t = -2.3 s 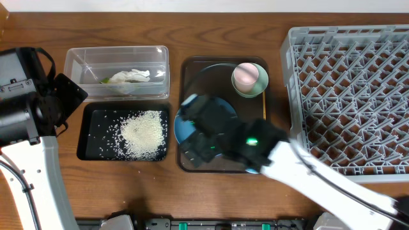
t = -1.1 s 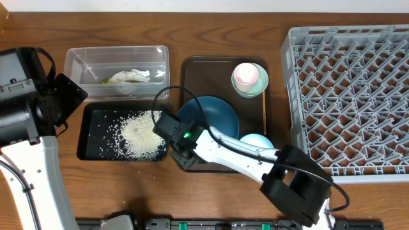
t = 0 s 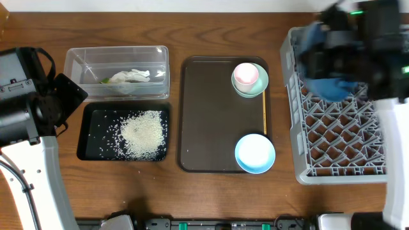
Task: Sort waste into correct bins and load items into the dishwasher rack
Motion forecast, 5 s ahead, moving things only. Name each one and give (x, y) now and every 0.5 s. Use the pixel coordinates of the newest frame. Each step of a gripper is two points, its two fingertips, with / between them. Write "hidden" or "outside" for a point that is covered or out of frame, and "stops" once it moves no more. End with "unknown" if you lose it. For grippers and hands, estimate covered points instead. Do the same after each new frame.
dark blue plate: (329, 61) (339, 66) (336, 86) (336, 88) (346, 93) (356, 98) (360, 100) (360, 100) (360, 100) (355, 115) (353, 124)
right gripper: (299, 59)/(302, 56) (331, 63)/(334, 62) (336, 79)/(339, 78) (336, 82)/(339, 81) (344, 89)/(347, 89) (352, 96)/(355, 98) (375, 91)/(378, 102) (396, 83)/(399, 102) (369, 89)/(373, 97) (363, 101)/(364, 95) (329, 114)/(329, 102)

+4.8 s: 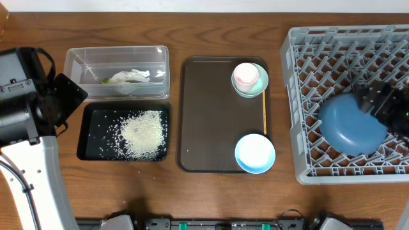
light blue bowl: (255, 153) (255, 153) (255, 153) (255, 153) (255, 153) (255, 153) (255, 153) (255, 153) (255, 153) (255, 153) (257, 135)
right gripper: (359, 107)/(358, 93) (284, 124)/(285, 116) (252, 146)/(254, 132) (241, 152)/(247, 139) (239, 150)/(247, 143) (237, 146)/(246, 146) (236, 144)/(245, 148) (235, 144)/(244, 148) (235, 145)/(243, 148) (236, 146)/(241, 148) (238, 126)/(242, 129)

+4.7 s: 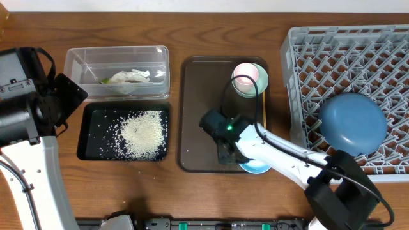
light blue bowl: (255, 153) (258, 123) (324, 64) (365, 31) (373, 40) (385, 47) (374, 35) (376, 47) (377, 59) stops
right gripper: (236, 146)/(240, 148) (240, 114)/(243, 116) (316, 58)/(319, 60) (366, 28)/(368, 29) (379, 36)/(381, 38) (392, 43)/(394, 45) (379, 33)/(382, 34) outside outside outside (303, 52)/(305, 41)

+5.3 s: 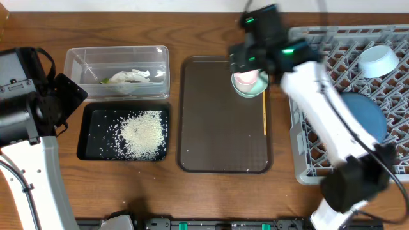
pink cup: (246, 77) hidden hidden hidden hidden (365, 46) (370, 61) (375, 77) (383, 85) (386, 95) (389, 98)
right gripper: (242, 66)/(243, 54) (234, 77)/(242, 70) (235, 78)/(241, 74) (243, 65)/(247, 63) (298, 40)/(300, 38) (366, 39)/(369, 38) (375, 55)/(377, 56) (383, 72)/(385, 73) (392, 84)/(394, 84) (405, 96)/(408, 92) outside

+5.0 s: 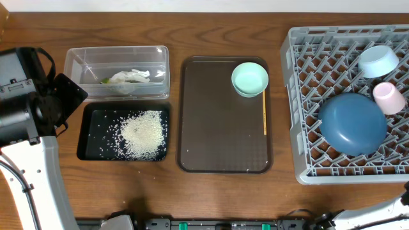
mint green bowl: (250, 80) (250, 80) (250, 80) (250, 80) (250, 80) (250, 80) (250, 80) (250, 80) (250, 81) (254, 74) (283, 55)
right gripper: outside (386, 77)/(394, 75) (372, 83)/(382, 89) (387, 88)/(395, 92) (402, 87)/(407, 86) (353, 65)/(357, 63) (262, 58)/(267, 51) (233, 77)/(244, 71) (233, 82)/(240, 80) (237, 73)/(241, 72) (271, 51)/(274, 51)

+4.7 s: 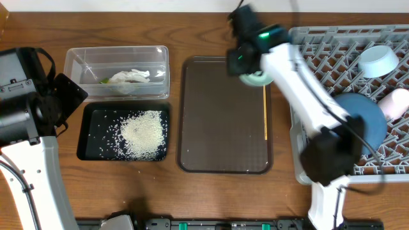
mint green bowl: (256, 68) (301, 46) (327, 37) (322, 45) (319, 44) (317, 44) (316, 45) (326, 52) (331, 66) (333, 71) (333, 71)
right gripper: (240, 66)/(243, 65) (291, 41)/(294, 42) (321, 30)/(324, 31) (319, 36)/(321, 38) (317, 36)/(320, 37) (316, 36)/(319, 37) (318, 37)/(321, 39) (333, 41)/(337, 47) (366, 46)/(378, 58) (363, 40)/(371, 50) (284, 71)/(298, 73)

